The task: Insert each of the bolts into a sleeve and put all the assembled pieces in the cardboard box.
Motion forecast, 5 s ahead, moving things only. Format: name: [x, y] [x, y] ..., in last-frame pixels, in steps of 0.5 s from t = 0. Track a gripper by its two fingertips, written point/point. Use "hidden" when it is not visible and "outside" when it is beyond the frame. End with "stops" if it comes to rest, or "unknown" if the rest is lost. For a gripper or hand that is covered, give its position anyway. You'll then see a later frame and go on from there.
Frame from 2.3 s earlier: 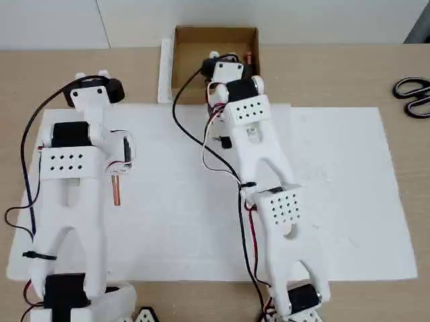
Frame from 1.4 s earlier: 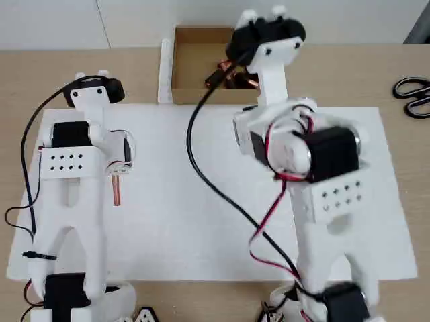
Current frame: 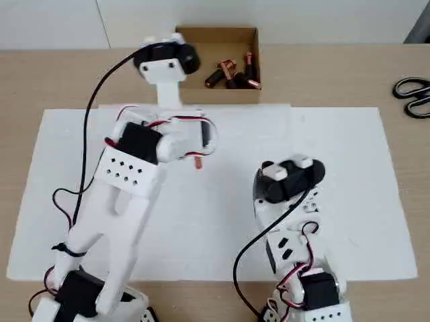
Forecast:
copper bolt: [197, 150] [228, 129] [239, 131] [241, 138] [246, 140] [250, 144] [248, 150] [249, 154] [252, 160] [253, 167] [255, 175]
black sleeve: [267, 172] [260, 176] [261, 176] [259, 177] [256, 179] stops
left gripper: [189, 138]/[202, 138] [221, 118]/[235, 119] [232, 123]/[247, 124] [234, 130]/[249, 131] [239, 132]/[254, 133] [242, 135]/[258, 137] [241, 141]/[256, 144] [241, 145]/[257, 148] [236, 148]/[254, 151] [203, 137]/[229, 139] [169, 127]/[205, 127]
right gripper: [259, 169]/[275, 165] [251, 173]/[269, 169] [251, 172]/[269, 169] [250, 174]/[268, 170] [247, 176]/[265, 172] stops

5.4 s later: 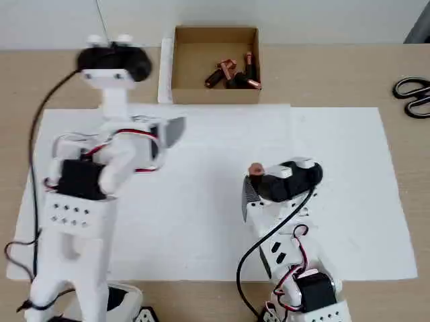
copper bolt: [256, 181] hidden hidden hidden hidden [237, 72] hidden hidden [237, 75] stops
black sleeve: [257, 181] hidden hidden hidden hidden hidden hidden hidden [236, 72] stops
left gripper: [142, 119]/[185, 117] [118, 125]/[160, 123] [94, 132]/[134, 129] [96, 135]/[135, 134] [96, 135]/[135, 134] [96, 135]/[135, 134] [97, 135]/[136, 135] [83, 122]/[130, 123] [81, 129]/[133, 133] [99, 164]/[146, 170] [104, 181]/[142, 183]
right gripper: [247, 176]/[265, 172] [251, 125]/[267, 122] [255, 75]/[270, 71] [233, 73]/[247, 70] [230, 75]/[245, 72] [229, 77]/[245, 73] [231, 68]/[250, 64] [269, 28]/[294, 28] [296, 42]/[324, 43] [302, 129]/[328, 130] [302, 174]/[324, 174]

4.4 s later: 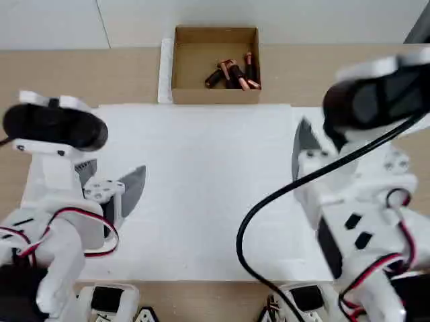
left gripper: [96, 159]/[145, 166] [110, 182]/[149, 188] [101, 184]/[134, 183] [107, 192]/[137, 194] [110, 196]/[139, 199] stops
right gripper: [304, 117]/[331, 119] [293, 177]/[316, 176] [311, 177]/[328, 176] [298, 189]/[312, 188] [290, 196]/[303, 195] stops

